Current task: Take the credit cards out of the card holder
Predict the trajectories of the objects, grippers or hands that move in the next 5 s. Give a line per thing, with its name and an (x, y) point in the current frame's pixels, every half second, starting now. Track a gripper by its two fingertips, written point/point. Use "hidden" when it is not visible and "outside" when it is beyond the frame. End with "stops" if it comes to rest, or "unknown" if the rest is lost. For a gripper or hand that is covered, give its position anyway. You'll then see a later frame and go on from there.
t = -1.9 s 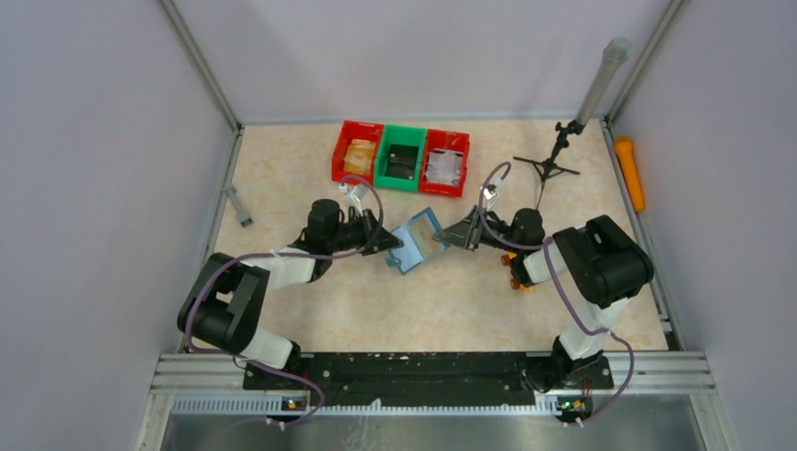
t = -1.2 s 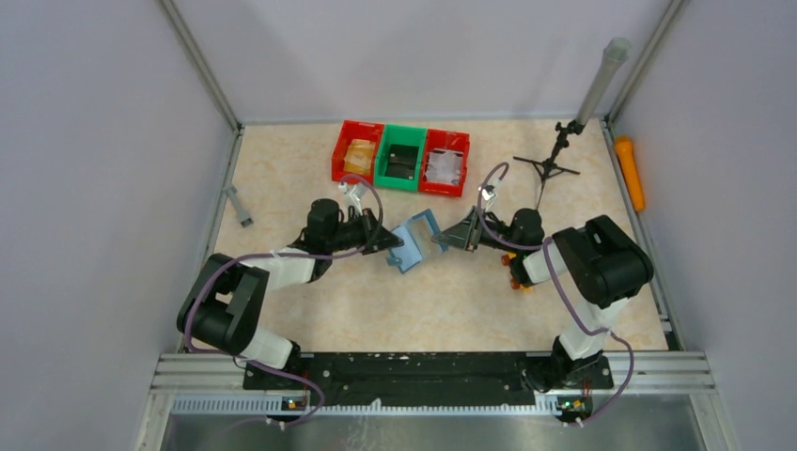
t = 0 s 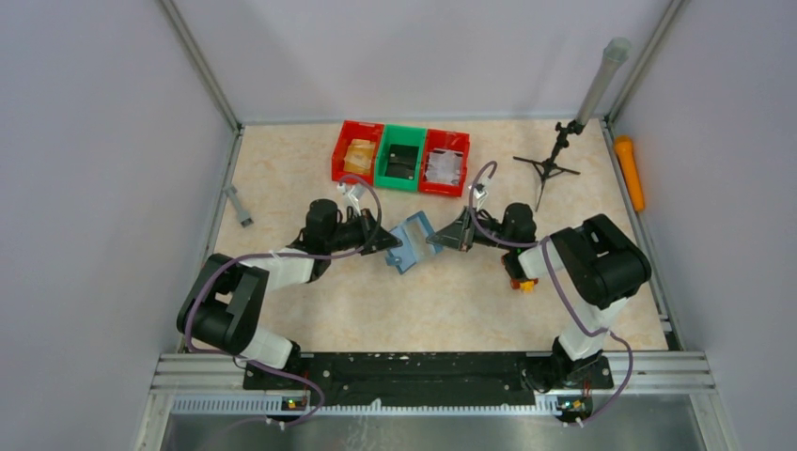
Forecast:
gold card with black stripe: (418, 239) (409, 242) (405, 247) (406, 250) (404, 247) (409, 240) (408, 235) (405, 237) (404, 240) (410, 244) (412, 239)
dark grey card: hidden hidden (418, 238) (424, 240) (427, 237) (437, 232) (436, 229) (434, 230) (432, 234) (437, 239) (438, 232)
robot's right gripper: (426, 239)/(426, 239) (421, 241)/(421, 241) (423, 243)/(425, 242) (428, 245)/(428, 245) (431, 241)/(432, 241) (440, 237)/(440, 237) (440, 232)/(440, 232) (439, 234)/(439, 233) (449, 224)/(457, 222) (426, 242)/(430, 240) (421, 242)/(424, 239)

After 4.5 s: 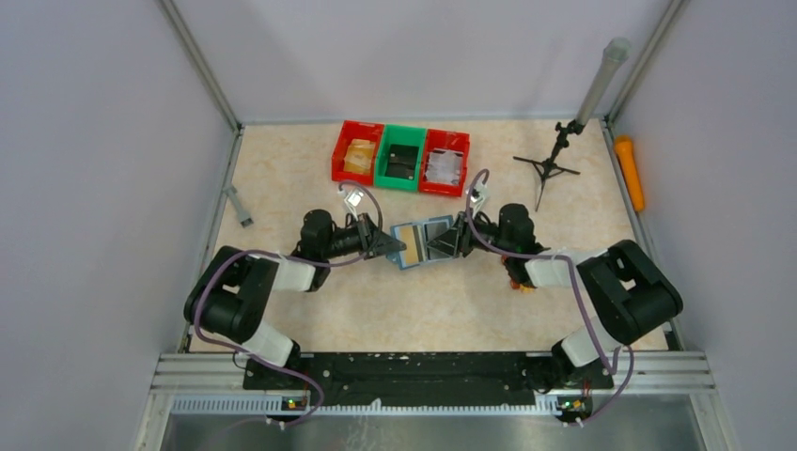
robot's right gripper: (426, 243)/(430, 240) (421, 242)/(424, 239) (426, 238)/(427, 236) (430, 236)/(430, 236) (430, 236)/(430, 235) (427, 239)/(427, 238) (426, 240)/(426, 240) (428, 238)/(428, 238) (431, 236)/(431, 236) (427, 241)/(427, 241) (440, 230)/(440, 230)

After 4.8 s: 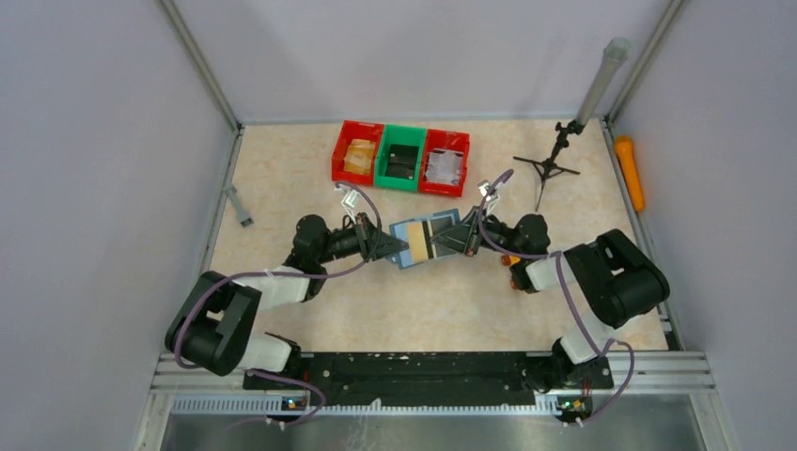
blue card holder: (426, 238) (421, 245) (416, 250) stops
dark grey card: (442, 234) (431, 242) (424, 247) stops
robot's left gripper: (408, 244)/(408, 244) (404, 241)/(404, 241) (388, 249)/(399, 246) (389, 235)/(399, 238) (406, 242)/(412, 246) (412, 248)/(412, 248) (402, 243)/(402, 243) (381, 198)/(381, 198) (354, 147)/(354, 147) (353, 146)/(353, 146) (358, 151)/(358, 151)
robot's right gripper: (431, 237)/(431, 237) (445, 229)/(445, 229) (444, 233)/(444, 233) (433, 236)/(433, 236) (426, 240)/(426, 240) (426, 241)/(426, 241) (431, 231)/(437, 228) (444, 228)/(451, 226) (448, 228)/(455, 226) (454, 224)/(460, 223) (455, 223)/(460, 222)

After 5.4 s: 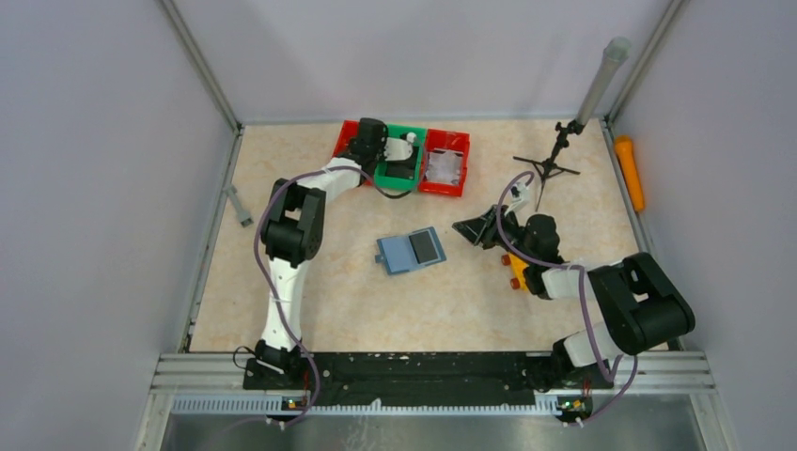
blue card holder: (412, 250) (412, 250) (412, 250) (412, 250) (412, 250) (417, 251) (424, 248) (429, 241) (435, 234) stops
dark grey card: (423, 247) (423, 247) (423, 247) (423, 247) (423, 247) (428, 247) (435, 244) (440, 238) (448, 232) stops
robot's left gripper: (356, 141)/(358, 147) (354, 130)/(360, 157) (351, 136)/(374, 161) (342, 230)/(376, 229) (371, 252)/(401, 250) (391, 252)/(409, 250) (402, 249)/(402, 249) (410, 231)/(410, 231) stops
robot's right gripper: (455, 223)/(460, 223) (455, 223)/(460, 223) (452, 227)/(472, 228) (454, 215)/(487, 215) (441, 208)/(475, 204) (438, 228)/(470, 221) (436, 228)/(468, 222) (445, 226)/(475, 224) (450, 229)/(475, 225) (451, 221)/(462, 217) (448, 229)/(453, 226)

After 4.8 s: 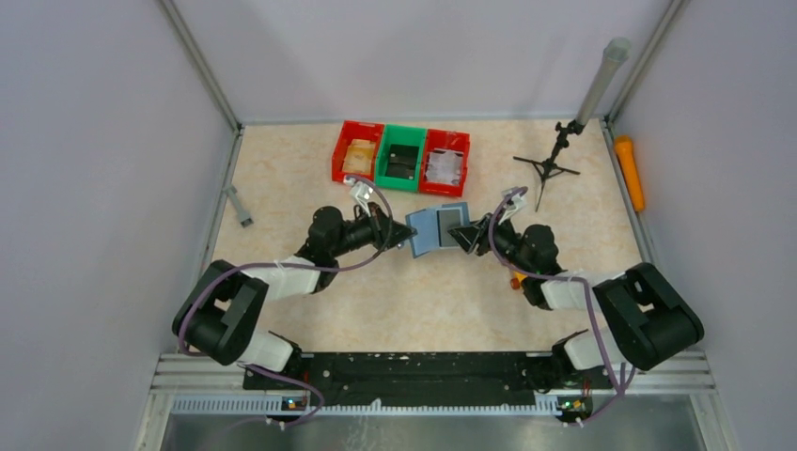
blue card holder: (437, 229) (431, 228) (429, 227) (424, 231) (419, 233) (418, 233) (419, 239) (424, 238) (428, 235) (428, 235) (423, 232)
dark grey card: (450, 227) (444, 227) (442, 226) (436, 230) (431, 232) (431, 231) (432, 237) (436, 236) stops
robot's left gripper: (416, 230)/(416, 230) (411, 228)/(411, 228) (376, 223)/(394, 221) (401, 224)/(407, 225) (416, 234)/(421, 235) (420, 229)/(420, 229) (418, 225)/(418, 225) (402, 226)/(414, 229) (384, 221)/(406, 225) (415, 235)/(418, 235) (411, 229)/(411, 229)
robot's right gripper: (448, 227)/(456, 224) (447, 230)/(448, 230) (446, 229)/(447, 228) (442, 234)/(443, 234) (432, 237)/(432, 237) (432, 233)/(433, 232) (433, 233)/(433, 233) (439, 229)/(439, 229) (443, 227)/(444, 226) (443, 226)/(443, 226) (436, 225)/(436, 225)

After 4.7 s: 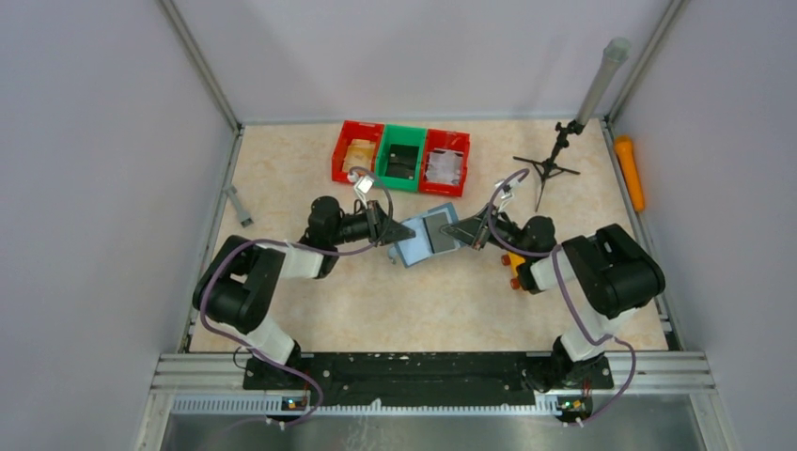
dark grey card: (440, 232) (432, 228) (426, 230) (423, 233) (425, 232) (423, 229) (426, 230) (426, 231) (428, 234) (427, 231) (426, 228)
robot's left gripper: (414, 231)/(414, 231) (408, 229)/(408, 229) (401, 230)/(401, 230) (401, 232)/(401, 232) (403, 231)/(403, 231) (405, 227)/(405, 227) (405, 229)/(405, 229) (396, 229)/(403, 229) (374, 223)/(392, 223) (405, 235)/(410, 235) (416, 234)/(418, 233)

